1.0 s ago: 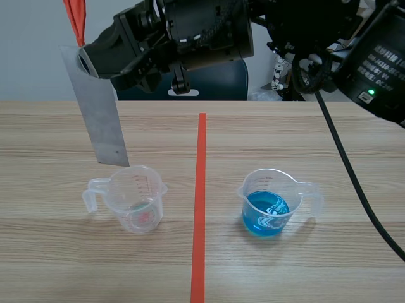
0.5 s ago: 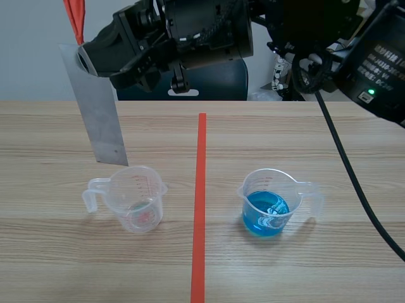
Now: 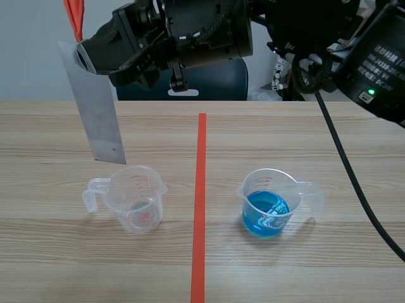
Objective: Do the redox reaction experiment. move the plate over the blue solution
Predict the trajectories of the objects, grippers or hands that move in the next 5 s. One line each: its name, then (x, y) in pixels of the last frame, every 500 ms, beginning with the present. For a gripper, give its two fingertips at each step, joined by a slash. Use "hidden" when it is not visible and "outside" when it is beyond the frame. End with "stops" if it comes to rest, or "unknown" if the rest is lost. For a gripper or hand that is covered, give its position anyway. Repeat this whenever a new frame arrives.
metal plate with red tab: (93, 97) (113, 99) (200, 106) (245, 117) (280, 114) (305, 119) (325, 123) stops
robot's left gripper: outside outside outside outside (88, 254)/(88, 254) (127, 213)/(127, 213) (154, 161)/(154, 161) (190, 142)/(190, 142) (216, 131)/(216, 131) (216, 144)/(216, 144) (221, 148)/(221, 148)
robot's right gripper: (88, 53)/(88, 53) (112, 57)/(112, 57) (206, 72)/(207, 72) (252, 83)/(252, 83) (292, 79)/(292, 79) (320, 94)/(320, 93) (343, 90)/(343, 90) stops

